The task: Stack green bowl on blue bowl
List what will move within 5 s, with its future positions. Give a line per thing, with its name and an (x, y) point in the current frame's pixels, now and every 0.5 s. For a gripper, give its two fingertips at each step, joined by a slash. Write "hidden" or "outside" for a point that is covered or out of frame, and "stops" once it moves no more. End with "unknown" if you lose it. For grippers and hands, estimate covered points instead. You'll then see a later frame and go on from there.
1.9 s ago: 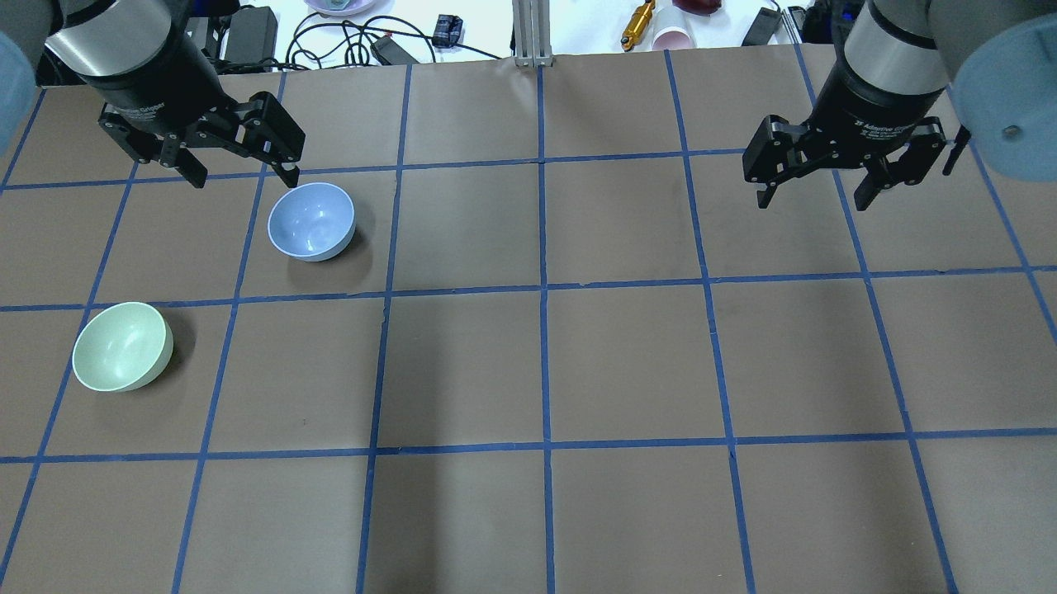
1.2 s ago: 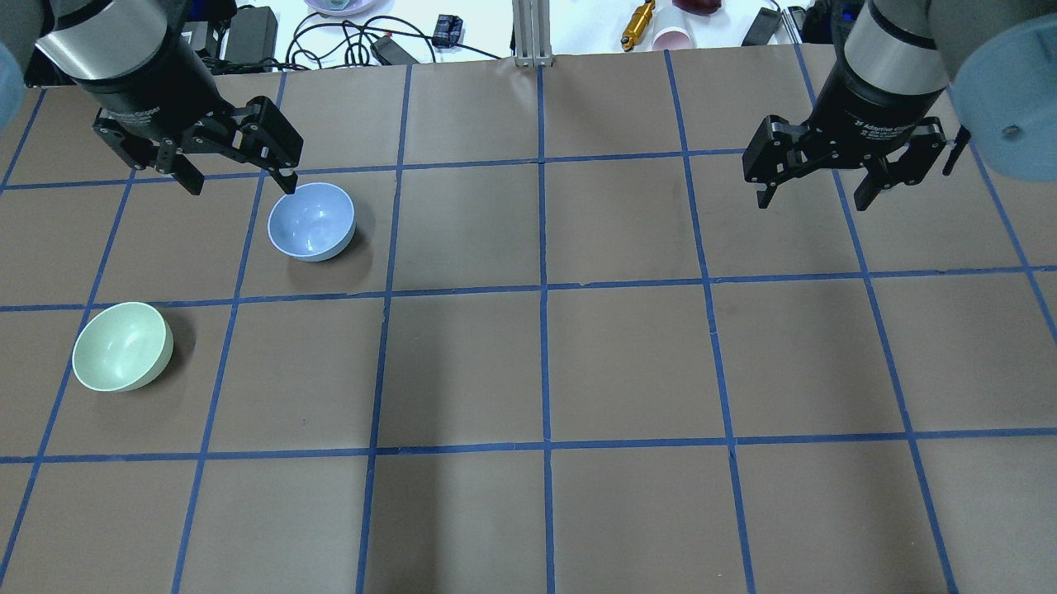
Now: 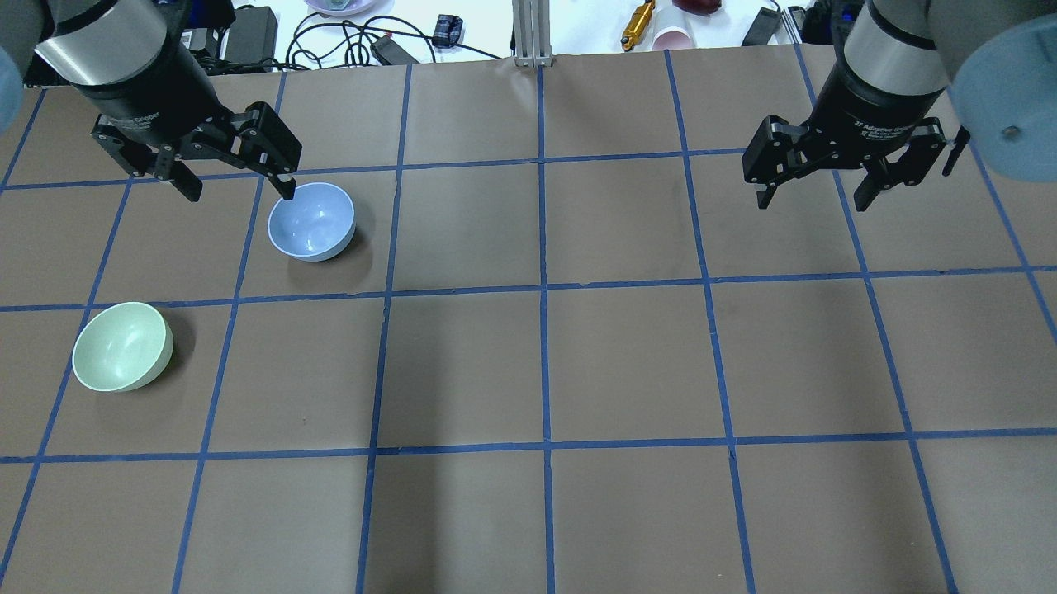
robot's left gripper: (202, 194)/(288, 192) (149, 208)/(231, 204) (78, 267)/(148, 263) (34, 299)/(96, 296) (25, 328)/(81, 326) (56, 346)/(108, 342) (72, 353)/(122, 350) (78, 356)/(127, 352) (81, 357)/(129, 353) (84, 359)/(131, 355) (91, 360)/(131, 356)

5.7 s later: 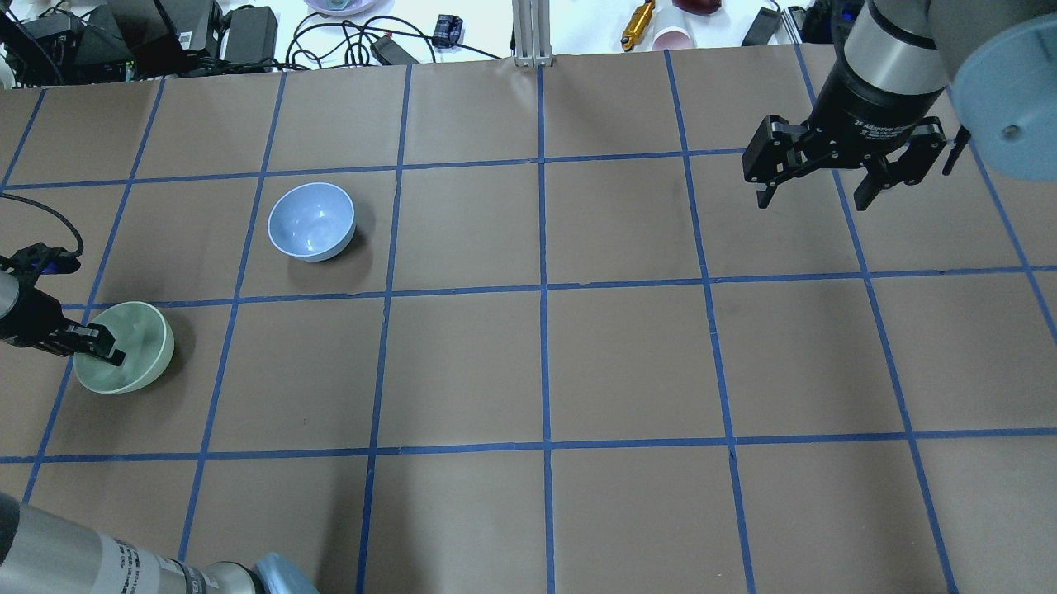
green bowl: (124, 348) (124, 348) (124, 348) (123, 347) (120, 343) (114, 304) (118, 253) (158, 199) (209, 181) (242, 175) (265, 177)
robot's left gripper: (111, 361)/(121, 361) (110, 360)/(120, 360) (109, 359)/(119, 359) (104, 355)/(111, 356) (97, 350)/(103, 350) (79, 324)/(84, 324) (82, 279)/(88, 277) (142, 222)/(147, 220) (202, 200)/(207, 197) (226, 199)/(230, 196) (247, 199)/(251, 197)

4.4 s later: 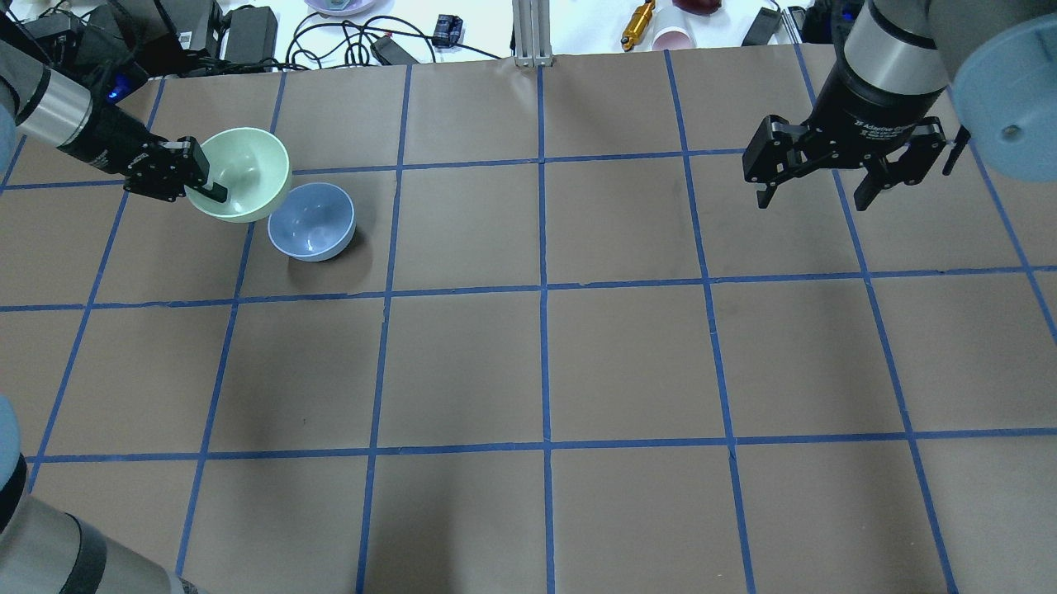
green bowl: (238, 175) (261, 177) (279, 180) (285, 184) (295, 192) (305, 205) (307, 214) stops
robot's left gripper: (221, 199)/(226, 197) (244, 197)/(248, 195) (263, 202)/(267, 200) (270, 207)/(274, 205) (271, 210)/(276, 207) (258, 215)/(286, 200) (241, 202)/(284, 182) (257, 184)/(316, 172) (246, 172)/(318, 168) (210, 175)/(295, 173) (199, 176)/(286, 175)

